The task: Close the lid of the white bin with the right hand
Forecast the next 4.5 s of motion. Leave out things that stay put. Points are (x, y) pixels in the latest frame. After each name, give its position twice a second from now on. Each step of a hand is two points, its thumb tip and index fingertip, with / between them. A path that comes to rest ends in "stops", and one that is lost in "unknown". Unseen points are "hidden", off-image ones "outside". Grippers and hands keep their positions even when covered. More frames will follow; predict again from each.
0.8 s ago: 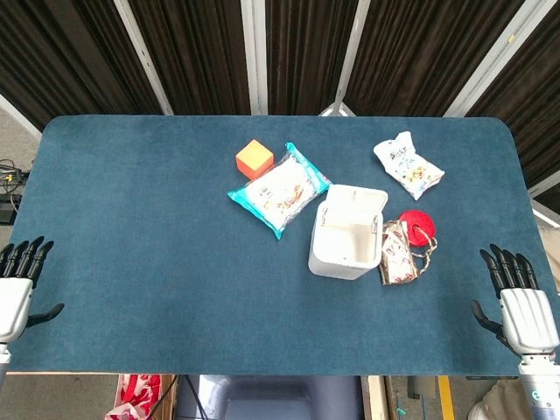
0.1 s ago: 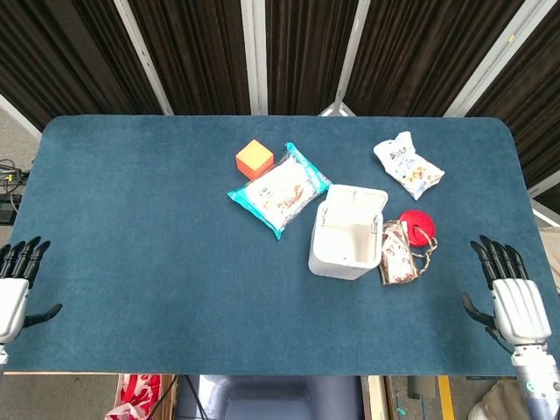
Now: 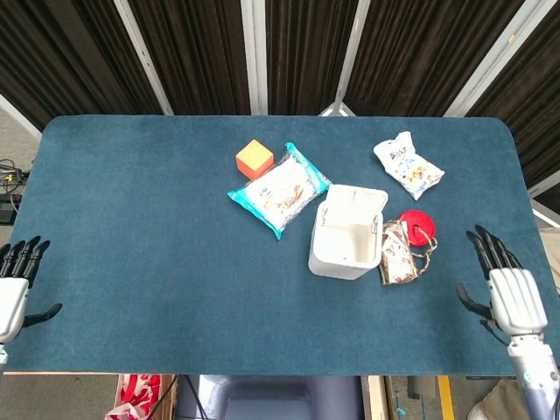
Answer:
white bin lid: (355, 204) (355, 204) (355, 204) (355, 206) (352, 214) (349, 226) (348, 232) stops
left robot hand: (61, 304)/(49, 241) (67, 304)/(57, 241) stops
right robot hand: (458, 284)/(466, 231) (445, 252)/(449, 188) (412, 230)/(410, 169) (389, 236)/(381, 183) (372, 254)/(358, 207) (361, 278)/(344, 232) (357, 293)/(341, 243) (356, 297)/(340, 245) (364, 289)/(350, 237) (391, 260)/(385, 209)

